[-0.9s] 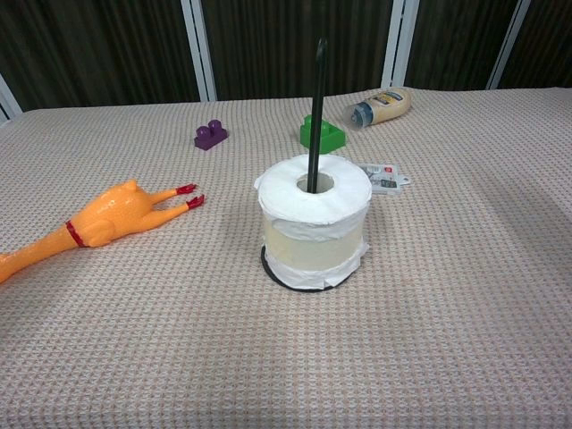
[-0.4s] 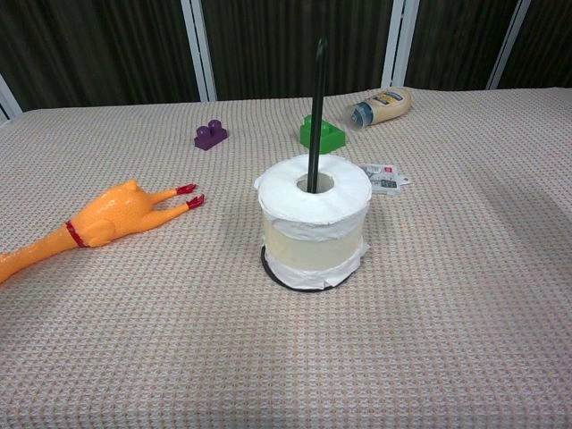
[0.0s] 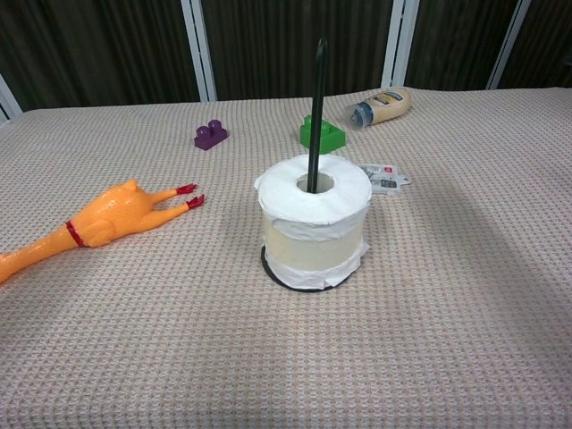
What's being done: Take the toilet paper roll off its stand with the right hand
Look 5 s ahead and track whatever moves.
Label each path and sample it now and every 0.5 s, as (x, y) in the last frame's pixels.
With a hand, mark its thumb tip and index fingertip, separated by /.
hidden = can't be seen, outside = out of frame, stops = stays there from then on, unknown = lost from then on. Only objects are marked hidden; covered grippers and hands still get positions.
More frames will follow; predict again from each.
white toilet paper roll: (314, 221) (314, 221) (314, 221) (312, 219) (311, 217) (315, 171) (338, 36) (468, 2) (532, 121) (491, 214) (491, 214)
black wire roll stand: (311, 198) (311, 198) (311, 198) (310, 197) (310, 194) (308, 195) (300, 199) (295, 201) stops
right robot hand: outside (447, 190)/(422, 87) (355, 214)/(338, 120) (318, 232)/(309, 141) (307, 232)/(301, 152) (303, 220)/(297, 143) outside outside (566, 155)/(547, 63) (518, 229)/(490, 131) outside

